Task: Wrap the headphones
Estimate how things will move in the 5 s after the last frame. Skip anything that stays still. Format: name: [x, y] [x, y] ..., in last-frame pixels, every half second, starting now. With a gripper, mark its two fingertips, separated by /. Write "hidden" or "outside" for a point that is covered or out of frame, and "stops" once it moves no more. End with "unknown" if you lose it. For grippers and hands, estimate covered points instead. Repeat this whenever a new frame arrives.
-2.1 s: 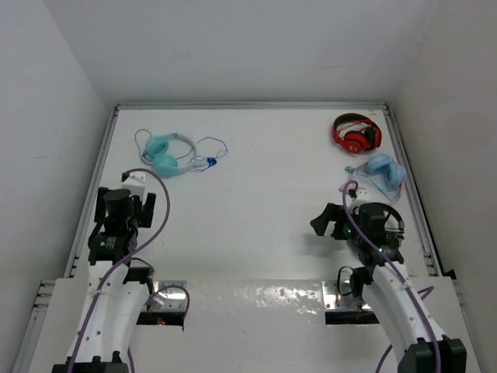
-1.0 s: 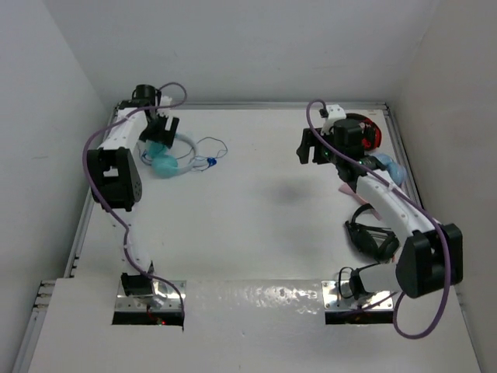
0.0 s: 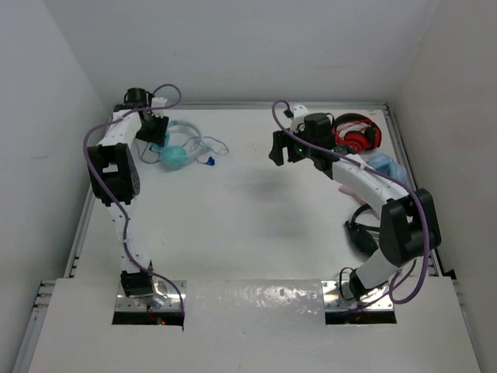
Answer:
teal cat-ear headphones with blue cable: [175, 145] [190, 55] [190, 76] [196, 94] [198, 101] [197, 118] [193, 135] [194, 119] [195, 120] [200, 127] [228, 153]
robot's left gripper: [154, 141]/[165, 144] [147, 34]/[163, 47] [162, 88]/[175, 97] [158, 95]/[173, 100] [158, 96]/[173, 101] [165, 140]/[177, 147] [155, 127]/[169, 130] [157, 127]/[172, 127] [158, 128]/[173, 128] [164, 127]/[195, 133] [195, 116]/[219, 139]
robot's right gripper: [270, 155]/[288, 148] [250, 123]/[267, 114] [249, 123]/[265, 110] [222, 122]/[236, 112] [214, 138]/[215, 137] [218, 112]/[219, 112] [246, 122]/[257, 113] [230, 131]/[254, 129] [213, 113]/[229, 118] [221, 127]/[223, 127] [240, 135]/[242, 133]

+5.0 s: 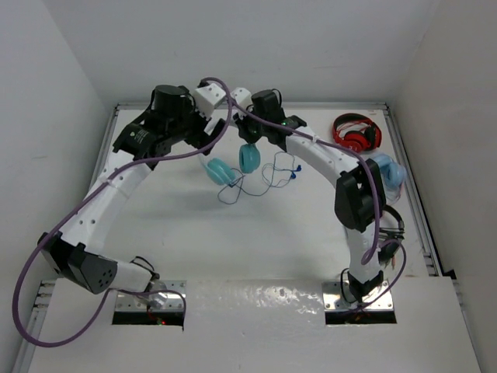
teal cat-ear headphones with blue cable: [228, 153] [228, 158] [226, 161] [223, 149] [226, 96] [229, 95] [217, 125] [222, 152] [228, 147] [227, 127] [222, 99]
robot's left gripper: [193, 116]/[218, 139] [194, 128]/[218, 146] [208, 138]/[212, 141] [200, 132]/[204, 134] [198, 88]/[203, 88] [205, 88]/[209, 89] [191, 109]/[195, 111] [198, 137]/[202, 139] [205, 141]/[209, 142] [199, 129]/[202, 128] [194, 105]/[198, 104]
robot's right gripper: [240, 134]/[242, 133] [236, 135]/[237, 133] [229, 135]/[236, 125] [291, 72]/[312, 61] [243, 180]/[255, 166] [250, 160]/[257, 155] [278, 133]/[278, 133] [246, 133]/[246, 133] [224, 117]/[224, 117] [198, 159]/[200, 158] [195, 177]/[202, 173]

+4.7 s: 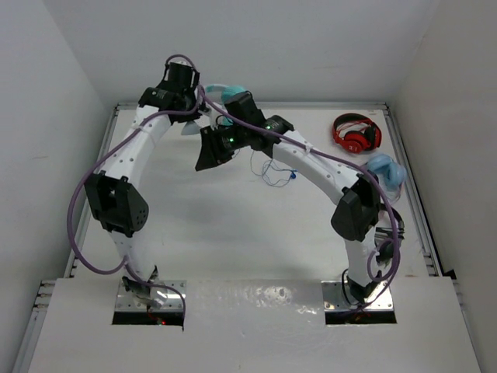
teal cat-ear headphones with blue cable: [220, 108] [224, 91] [227, 83] [229, 74] [229, 66] [229, 64] [227, 122] [218, 165] [216, 173] [217, 168] [218, 150]
robot's left gripper: [194, 118]/[197, 117] [196, 98]/[199, 97] [207, 95]/[210, 94] [204, 74]/[207, 74] [203, 61]/[207, 61] [202, 57]/[206, 58] [217, 89]/[220, 91] [209, 151]/[211, 154] [205, 145]/[207, 148] [201, 151]/[203, 154] [193, 137]/[196, 139]
robot's right gripper: [196, 169]/[199, 167] [204, 182]/[211, 177] [215, 179]/[227, 170] [218, 184]/[233, 169] [208, 179]/[215, 174] [241, 169]/[241, 169] [275, 136]/[275, 136] [292, 73]/[292, 73] [299, 92]/[299, 92] [305, 91]/[305, 91] [252, 99]/[252, 99]

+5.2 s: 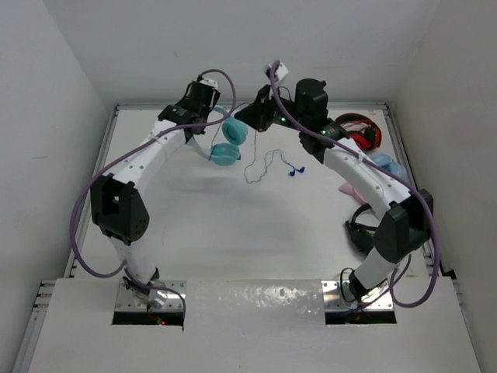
teal cat-ear headphones with blue cable: [219, 138] [218, 143] [227, 140] [228, 111] [229, 84] [232, 73] [231, 62] stops
robot's left gripper: [189, 124]/[193, 126] [188, 128]/[191, 129] [197, 128]/[200, 130] [207, 121]/[210, 121] [204, 86]/[207, 86] [207, 72]/[210, 72] [205, 59]/[209, 59] [206, 55]/[210, 55] stops
robot's right gripper: [237, 113]/[237, 113] [258, 85]/[258, 85] [226, 91]/[226, 91] [189, 157]/[189, 157] [209, 172]/[209, 172] [225, 150]/[225, 150] [219, 157]/[226, 156] [225, 166]/[225, 166] [222, 167]/[227, 165] [210, 172]/[216, 169] [209, 176]/[210, 176]

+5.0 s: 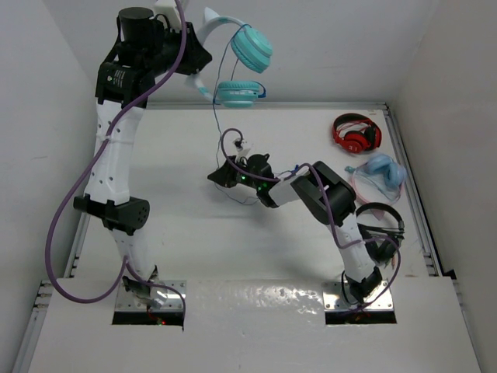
teal cat-ear headphones with blue cable: [231, 61] [231, 71] [230, 127] [226, 157] [222, 144] [221, 123] [215, 99] [211, 73] [208, 54] [208, 51] [223, 75]
robot's left gripper: [208, 55]/[212, 56] [209, 60]/[213, 61] [216, 113]/[218, 115] [207, 140]/[209, 143] [194, 137]/[198, 139] [192, 120]/[195, 121] [189, 97]/[192, 97] [179, 73]/[183, 74] [174, 52]/[178, 52] [175, 47]/[180, 47] [199, 55]/[203, 56]
robot's right gripper: [209, 176]/[210, 176] [248, 154]/[248, 154] [291, 99]/[291, 99] [287, 79]/[287, 79] [273, 88]/[273, 88] [218, 131]/[218, 131] [203, 152]/[203, 152] [200, 150]/[202, 148] [213, 183]/[217, 181] [224, 186]/[224, 186] [254, 148]/[254, 148]

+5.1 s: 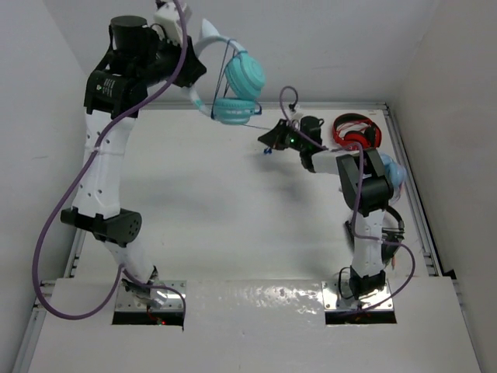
teal cat-ear headphones with blue cable: [227, 81] [237, 149] [231, 158] [229, 157] [229, 156] [239, 144] [232, 134] [232, 122] [236, 111] [240, 127] [241, 141]
robot's left gripper: [203, 67]/[207, 68] [220, 130]/[223, 133] [209, 140]/[211, 143] [204, 143]/[206, 145] [204, 143]/[207, 145] [215, 136]/[218, 137] [211, 132]/[214, 133] [209, 110]/[213, 110] [210, 107]/[213, 108] [228, 113]/[231, 115] [230, 139]/[231, 141]
robot's right gripper: [260, 139]/[260, 139] [287, 83]/[287, 83] [288, 85]/[288, 85] [269, 102]/[270, 102] [283, 103]/[283, 103] [243, 112]/[243, 112] [198, 166]/[199, 166] [211, 185]/[213, 183] [231, 175]/[232, 174] [234, 152]/[235, 151] [247, 159]/[248, 157]

